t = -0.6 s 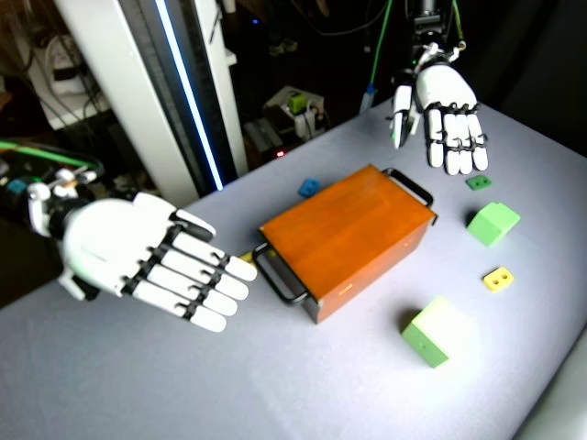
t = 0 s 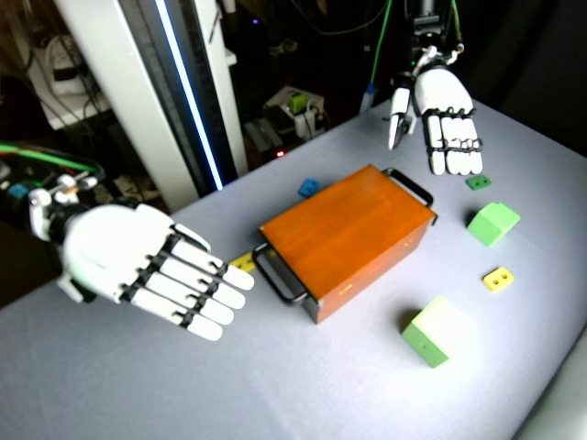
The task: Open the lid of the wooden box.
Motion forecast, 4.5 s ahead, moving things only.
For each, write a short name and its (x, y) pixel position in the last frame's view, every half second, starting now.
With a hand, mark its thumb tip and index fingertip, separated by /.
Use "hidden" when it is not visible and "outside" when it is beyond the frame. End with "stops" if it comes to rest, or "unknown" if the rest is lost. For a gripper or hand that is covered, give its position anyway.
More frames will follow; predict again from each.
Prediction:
wooden box lid: (347, 229) (347, 229) (347, 229) (347, 229) (347, 229) (347, 228) (353, 226) (370, 230) (403, 257) (415, 310)
left white robot hand: (209, 249)/(251, 283) (214, 254)/(257, 287) (218, 258)/(264, 291) (223, 263)/(270, 295) (227, 264)/(275, 295) (232, 259)/(281, 287) (235, 250)/(284, 281) (238, 246)/(288, 278) (247, 255)/(298, 289) (253, 263)/(306, 295)
right white robot hand: (392, 148)/(438, 172) (386, 151)/(429, 179) (381, 154)/(420, 186) (375, 158)/(411, 192) (373, 161)/(408, 192) (371, 160)/(407, 189) (373, 153)/(414, 179) (385, 152)/(429, 165) (400, 151)/(451, 171) (409, 159)/(467, 174)

